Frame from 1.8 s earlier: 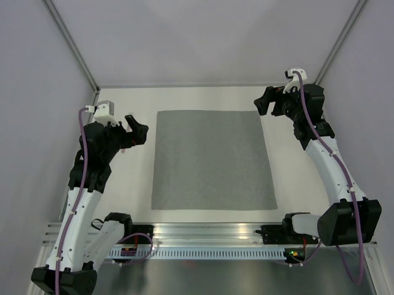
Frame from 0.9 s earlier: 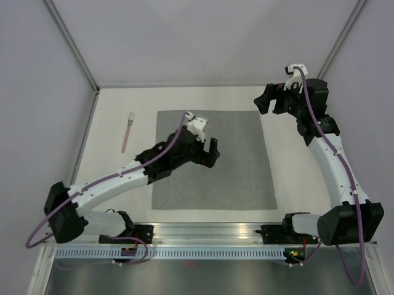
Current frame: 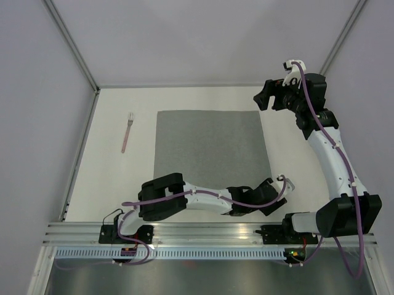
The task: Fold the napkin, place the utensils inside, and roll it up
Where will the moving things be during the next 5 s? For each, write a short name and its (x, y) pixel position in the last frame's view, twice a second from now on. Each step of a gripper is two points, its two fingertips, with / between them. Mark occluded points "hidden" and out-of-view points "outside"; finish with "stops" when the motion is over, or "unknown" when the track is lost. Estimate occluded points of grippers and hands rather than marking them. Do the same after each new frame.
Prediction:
grey cloth napkin: (212, 161) (212, 161) (212, 162) (213, 163) (209, 160) (203, 156) (197, 150) (193, 146) (192, 144) stops
robot's left gripper: (269, 193)/(276, 204) (271, 202)/(277, 213) (274, 206)/(275, 208) (274, 207)/(274, 207) (267, 177)/(267, 177) (228, 143)/(228, 143) (200, 118)/(200, 118) (185, 110)/(185, 110) (179, 103)/(179, 103) (176, 102)/(176, 102) (173, 104)/(173, 104)

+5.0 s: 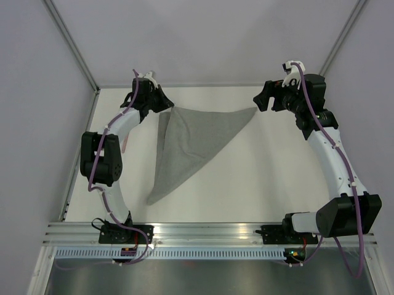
robot's left gripper: (173, 104)/(173, 104) (171, 103)/(171, 103) (166, 107)/(166, 107) (163, 111)/(166, 110) (153, 112)/(164, 106) (151, 108)/(163, 102) (161, 108)/(169, 106) (161, 107)/(170, 106) (164, 110)/(168, 109) (173, 111)/(173, 111) (202, 113)/(202, 113)

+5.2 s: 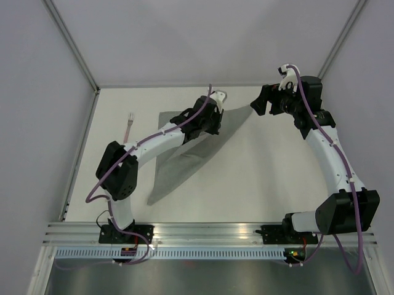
grey cloth napkin: (190, 143) (198, 149) (205, 156) (209, 161) (208, 159) (201, 154) (197, 150) (194, 147) (192, 145) stops
robot's left gripper: (220, 126)/(220, 126) (247, 159)/(247, 159) (265, 182)/(265, 182) (271, 185)/(271, 185) (246, 160)/(246, 160) (209, 131)/(209, 131) (187, 119)/(187, 119) (178, 109)/(178, 109) (170, 107)/(170, 107) (166, 107)/(166, 107) (164, 105)/(164, 105)

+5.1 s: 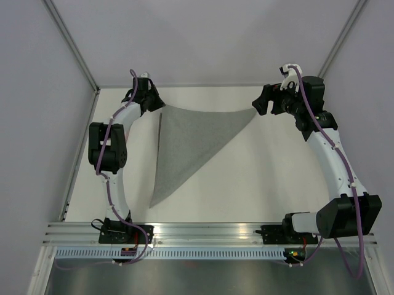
pink-handled fork: (127, 133) (127, 133) (127, 133) (127, 133) (127, 133) (127, 133) (127, 133) (130, 125) (134, 117) (165, 113) (184, 128)
robot's left gripper: (164, 105)/(164, 105) (162, 105)/(162, 105) (161, 107)/(164, 106) (146, 117)/(156, 112) (120, 125)/(130, 119) (122, 132)/(132, 129) (125, 133)/(130, 131) (128, 132)/(128, 131) (128, 124)/(128, 124) (170, 110)/(170, 110) (204, 138)/(204, 138)
robot's right gripper: (254, 102)/(271, 98) (254, 103)/(271, 98) (254, 103)/(271, 98) (253, 103)/(270, 99) (249, 105)/(265, 100) (248, 106)/(264, 102) stops

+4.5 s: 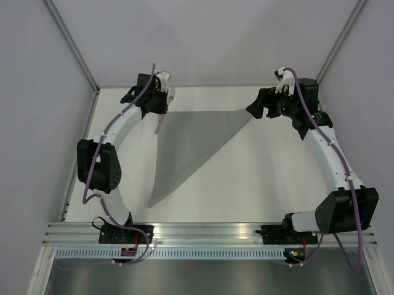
pink-handled fork: (164, 112) (183, 127) (202, 143) (207, 148) (208, 150) stops
robot's left gripper: (166, 109)/(166, 109) (203, 137)/(203, 137) (210, 146)/(211, 146) (211, 146)/(211, 146) (210, 148)/(211, 148) (210, 148)/(212, 150) (209, 146)/(212, 149) (202, 147)/(206, 149) (196, 151)/(200, 154) (198, 154)/(202, 157) (198, 156)/(202, 159)

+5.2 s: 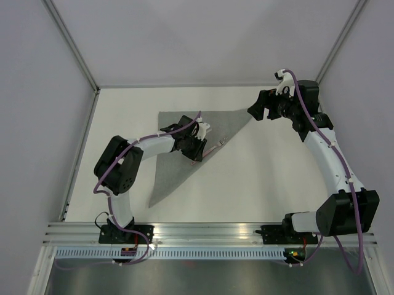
robot's left gripper: (198, 157)/(201, 160) (198, 158)/(202, 160) (199, 158)/(202, 160) (200, 159)/(203, 160) (201, 160)/(204, 162) (198, 155)/(202, 158) (163, 99)/(173, 100) (133, 93)/(146, 91) (134, 98)/(147, 96) stops
robot's right gripper: (249, 109)/(264, 105) (249, 109)/(265, 105) (249, 109)/(265, 105) (249, 109)/(264, 105) (249, 109)/(264, 105) (249, 109)/(264, 105) (224, 122)/(238, 113) (175, 191)/(181, 174) (160, 212)/(162, 194) (153, 213)/(155, 198) (152, 209)/(154, 198)

